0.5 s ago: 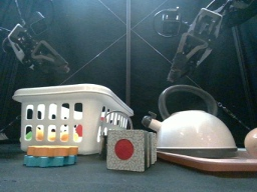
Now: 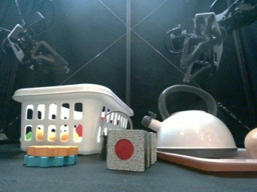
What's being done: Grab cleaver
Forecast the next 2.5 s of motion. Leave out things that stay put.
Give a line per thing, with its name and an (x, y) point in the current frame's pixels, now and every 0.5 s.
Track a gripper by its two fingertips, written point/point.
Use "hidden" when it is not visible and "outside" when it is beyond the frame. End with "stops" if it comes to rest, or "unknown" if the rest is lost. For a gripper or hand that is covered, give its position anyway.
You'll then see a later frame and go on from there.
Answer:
cleaver: (242, 150) (242, 150) (242, 150) (242, 150) (242, 150) (242, 136)
right gripper: (182, 68)/(186, 82) (222, 106)/(231, 111) (252, 129)/(255, 131) outside outside outside

